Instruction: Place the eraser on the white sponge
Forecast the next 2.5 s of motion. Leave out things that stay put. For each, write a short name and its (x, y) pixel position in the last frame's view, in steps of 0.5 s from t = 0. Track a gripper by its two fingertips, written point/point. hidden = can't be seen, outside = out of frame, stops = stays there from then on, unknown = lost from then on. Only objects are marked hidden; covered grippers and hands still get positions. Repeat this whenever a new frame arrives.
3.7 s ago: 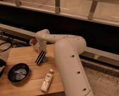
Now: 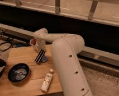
black and white striped eraser: (40, 56) (39, 58) (39, 58) (41, 56) (42, 55) (40, 56)
robot's right gripper: (41, 53)/(41, 53) (40, 54)/(41, 54) (40, 54)/(41, 54) (42, 51)/(43, 51) (40, 52)/(45, 51) (38, 52)/(47, 51)

